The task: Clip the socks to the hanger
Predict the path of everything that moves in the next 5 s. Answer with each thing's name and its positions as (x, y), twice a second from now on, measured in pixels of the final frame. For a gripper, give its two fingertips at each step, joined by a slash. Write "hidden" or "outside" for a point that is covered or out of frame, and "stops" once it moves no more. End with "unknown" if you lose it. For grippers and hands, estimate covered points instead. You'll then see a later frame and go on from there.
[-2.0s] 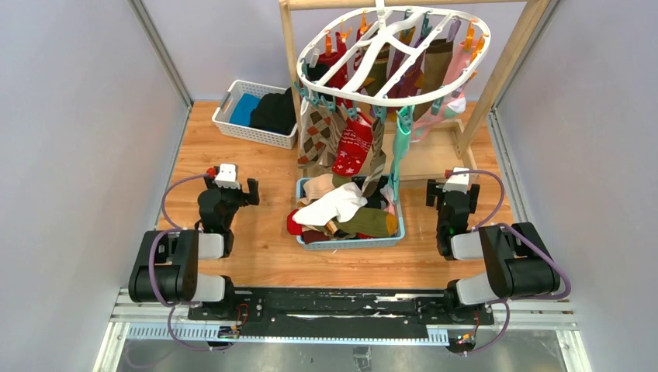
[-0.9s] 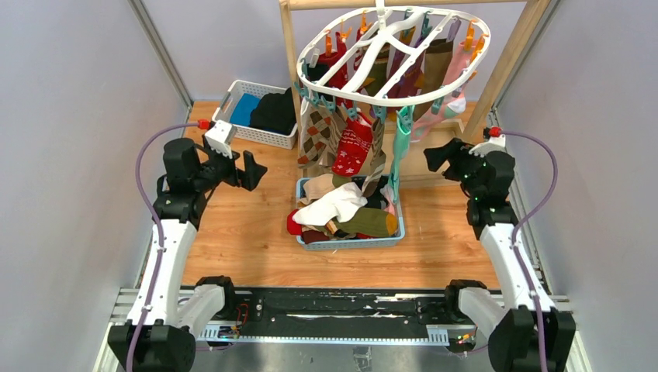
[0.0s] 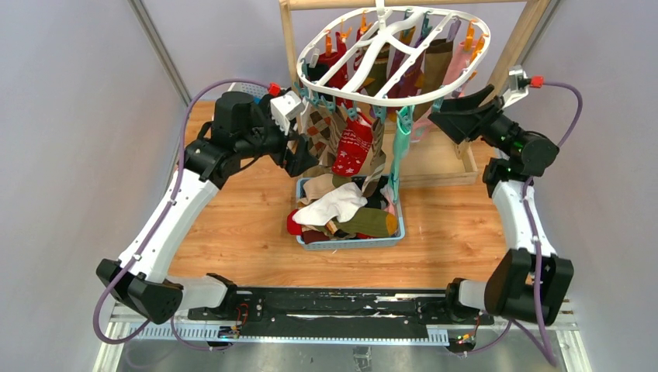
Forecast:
robot's left gripper: (301, 138)/(320, 161) (300, 140)/(319, 163) (298, 137)/(318, 160) (295, 136)/(316, 159) (287, 128)/(312, 148) (265, 106)/(293, 116) (286, 77)/(315, 87) (289, 76)/(318, 85) (293, 70)/(321, 80) (278, 68)/(308, 76) (270, 59)/(298, 64)
robot's right gripper: (431, 113)/(434, 102) (435, 113)/(434, 101) (429, 114)/(429, 108) (430, 119)/(430, 116) (405, 120)/(407, 116) (400, 115)/(403, 113) (400, 118)/(404, 116) (388, 124)/(392, 121) (360, 148)/(361, 148) (377, 160)/(388, 151) (394, 164)/(409, 157)

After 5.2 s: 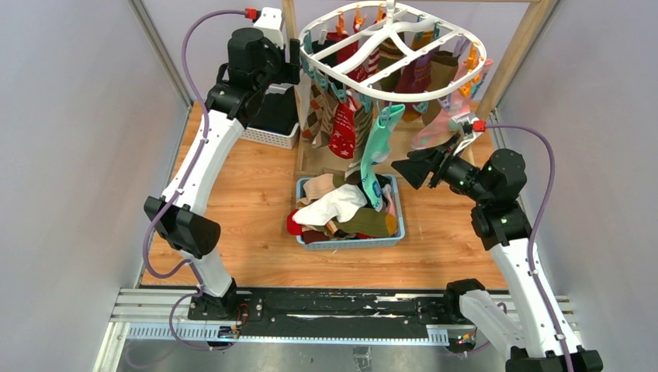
robot's left gripper: (269, 57)/(298, 62) (270, 50)/(299, 54) (270, 49)/(299, 54) (270, 49)/(299, 54) (269, 49)/(299, 54) (258, 67)/(291, 76) (260, 117)/(289, 130) (302, 106)/(324, 121) (335, 106)/(354, 116) (332, 95)/(352, 103) (336, 98)/(353, 102)
robot's right gripper: (393, 162)/(407, 153) (397, 156)/(407, 145) (406, 131)/(410, 121) (404, 122)/(406, 113) (402, 117)/(402, 114) (385, 116)/(387, 114) (358, 113)/(361, 111) (346, 112)/(349, 110) (340, 110)/(343, 108) stops

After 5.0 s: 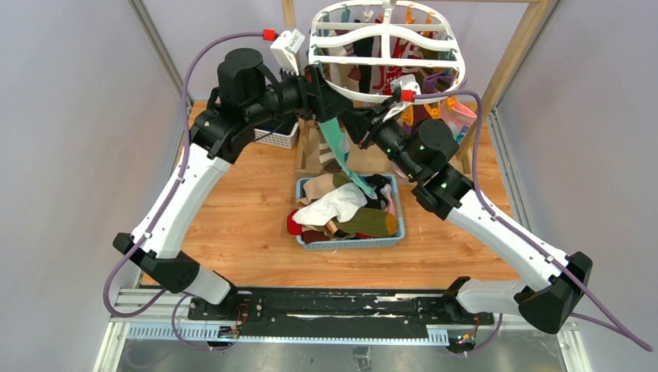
white sock: (332, 206) (332, 206) (332, 206) (332, 206) (332, 206) (329, 211) (330, 209) (330, 209) (329, 208) (322, 222) (320, 228)
olive green sock: (364, 223) (364, 223) (364, 223) (364, 223) (364, 223) (362, 226) (362, 227) (361, 227) (358, 225) (349, 233) (347, 237)
robot's left gripper: (336, 98)/(353, 102) (338, 101)/(353, 105) (340, 100)/(347, 101) (330, 93)/(336, 95) (317, 82)/(323, 85) (318, 85)/(324, 88) stops
robot's right gripper: (338, 111)/(341, 109) (337, 112)/(340, 110) (336, 112)/(340, 110) (351, 145)/(369, 133) (315, 218)/(331, 199) (320, 214)/(329, 203) (347, 206)/(366, 199) (348, 207)/(358, 208) (350, 204)/(351, 204) (336, 226)/(339, 225) (340, 218)/(354, 215)

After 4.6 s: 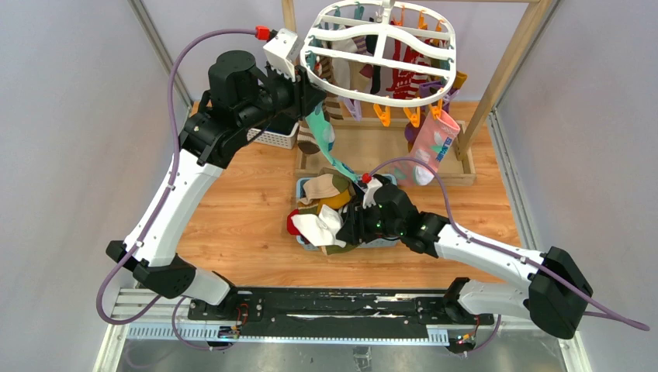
white sock: (320, 227) (320, 228) (318, 231) (315, 237) (314, 239) (314, 239) (311, 244) (307, 251) (304, 256) (303, 262) (302, 265)
robot's right gripper: (336, 236)/(347, 231) (335, 220)/(347, 217) (329, 223)/(333, 223) (323, 218)/(330, 216) (324, 223)/(332, 220) (323, 249)/(330, 242) (320, 250)/(329, 244) (317, 242)/(321, 239) (310, 261)/(319, 250) (304, 286)/(306, 268) (304, 279)/(305, 276)

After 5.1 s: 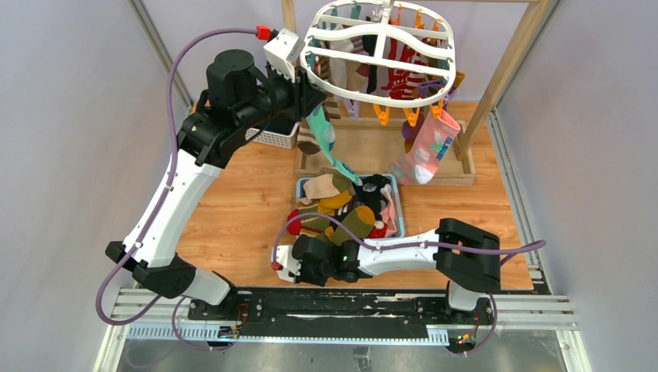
white sock: (302, 265) (304, 241) (323, 218) (336, 206) (338, 205) (340, 204) stops
robot's right gripper: (304, 278)/(304, 277) (302, 234)/(302, 233) (349, 206)/(350, 206) (349, 204)/(371, 194) (314, 236)/(328, 215) (314, 230)/(325, 214) (320, 226)/(325, 218) (328, 211)/(329, 210) (326, 221)/(330, 217) (323, 216)/(330, 210) (324, 212)/(325, 212)

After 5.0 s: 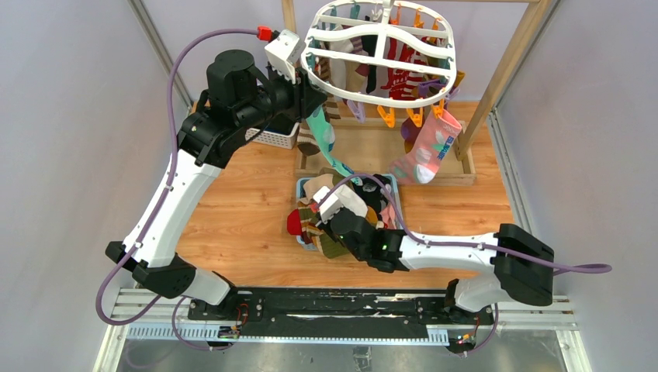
white sock: (344, 202) (330, 199) (331, 171) (328, 163) (326, 156) (324, 152) (324, 149) (325, 146) (327, 146) (326, 143) (321, 137)
robot's left gripper: (322, 92)/(327, 95) (322, 92)/(327, 95) (323, 94)/(329, 97) (322, 93)/(328, 94) (321, 92)/(328, 93) (322, 93)/(328, 93) (321, 92)/(327, 93) (321, 92)/(327, 92) (321, 92)/(327, 93) (312, 90)/(332, 92) (303, 87)/(325, 89)
robot's right gripper: (324, 213)/(326, 211) (330, 196)/(331, 196) (341, 146)/(342, 145) (327, 133)/(328, 132) (324, 131)/(325, 131) (322, 124)/(323, 124) (323, 122)/(324, 121) (324, 119)/(325, 119) (329, 116)/(330, 115) (328, 116)/(329, 116) (330, 136)/(353, 127)

